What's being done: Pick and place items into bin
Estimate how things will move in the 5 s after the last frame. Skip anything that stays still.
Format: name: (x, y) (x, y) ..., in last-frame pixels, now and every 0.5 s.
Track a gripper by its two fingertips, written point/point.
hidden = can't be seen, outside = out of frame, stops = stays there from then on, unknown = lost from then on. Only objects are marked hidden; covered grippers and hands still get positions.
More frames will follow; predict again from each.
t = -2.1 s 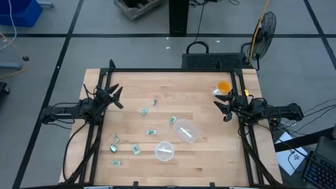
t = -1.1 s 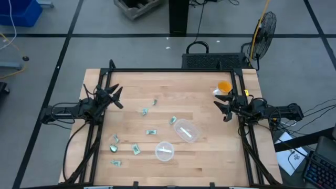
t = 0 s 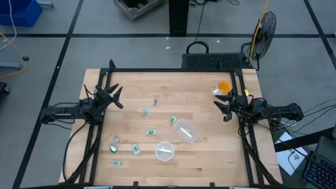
robot's left gripper: (119, 84)/(122, 87) (119, 84)/(122, 87) (117, 82)/(120, 85) (128, 93)/(129, 98) (134, 114)/(134, 118) (131, 109)/(132, 113) (126, 109)/(128, 113) (127, 105)/(129, 109) stops
robot's right gripper: (213, 103)/(214, 98) (213, 103)/(214, 98) (213, 103)/(214, 98) (215, 101)/(216, 96) (217, 99)/(219, 93) (194, 94)/(196, 88) (184, 100)/(186, 94) (177, 95)/(178, 89) (163, 99)/(162, 94) (152, 104)/(151, 99) (154, 103)/(153, 98)

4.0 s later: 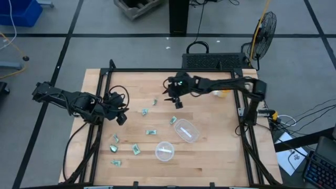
robot's right gripper: (163, 99)/(162, 94) (152, 104)/(151, 99) (154, 103)/(153, 98) (154, 104)/(153, 99) (154, 104)/(154, 99) (154, 101)/(154, 101) (156, 103)/(156, 102) (156, 106)/(156, 104) (153, 105)/(153, 98) (154, 101)/(155, 97) (152, 98)/(153, 98)

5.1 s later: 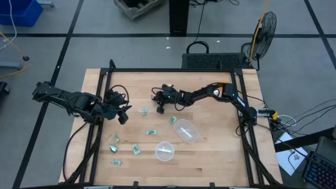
robot's left gripper: (129, 102)/(132, 106) (129, 100)/(132, 104) (129, 100)/(132, 104) (129, 100)/(132, 104) (129, 101)/(132, 105) (131, 117)/(133, 121) (121, 139)/(122, 143) (116, 137)/(115, 141) (113, 135)/(112, 140) (117, 134)/(116, 138) (122, 134)/(121, 138)
robot's right gripper: (152, 99)/(152, 98) (174, 111)/(174, 111) (191, 126)/(191, 126) (189, 129)/(189, 129) (188, 130)/(187, 126) (180, 120)/(179, 115) (182, 118)/(181, 113) (182, 116)/(181, 111) stops

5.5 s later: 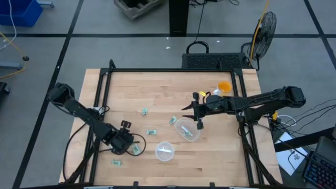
robot's left gripper: (130, 136)/(128, 140) (131, 139)/(129, 143) (131, 139)/(130, 140) (152, 133)/(152, 134) (166, 145)/(166, 145) (167, 149)/(166, 150) (169, 144)/(168, 149) (151, 122)/(150, 127) (133, 131)/(134, 135) (115, 153)/(116, 157) (109, 148)/(110, 152)

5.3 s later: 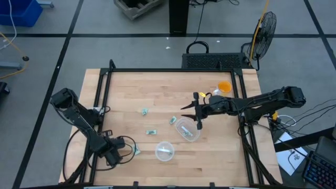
robot's left gripper: (112, 146)/(113, 150) (121, 138)/(122, 142) (118, 141)/(118, 145) (119, 143)/(119, 147) (121, 141)/(121, 142) (126, 137)/(127, 137) (131, 132)/(132, 136) (128, 132)/(129, 136) (125, 132)/(126, 137) (125, 131)/(125, 135) (127, 135)/(127, 136)

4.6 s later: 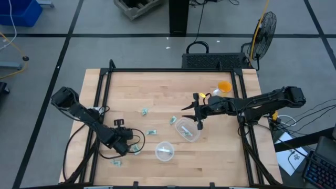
wide teal wrapped candy: hidden hidden (152, 141) (165, 147) hidden (162, 150) stops
robot's left gripper: (125, 132)/(125, 136) (129, 135)/(129, 136) (155, 141)/(155, 142) (166, 150)/(166, 152) (166, 148)/(166, 150) (154, 130)/(154, 132) (140, 107)/(141, 109) (130, 94)/(131, 96) (127, 99)/(128, 100) (140, 104)/(140, 106) (143, 99)/(144, 105)
robot's right gripper: (182, 115)/(181, 110) (182, 115)/(181, 110) (182, 115)/(181, 110) (182, 115)/(181, 110) (182, 115)/(182, 110) (183, 113)/(182, 108) (179, 110)/(178, 106) (158, 114)/(156, 110) (156, 116)/(155, 112) (171, 122)/(169, 118) (172, 119)/(171, 115)

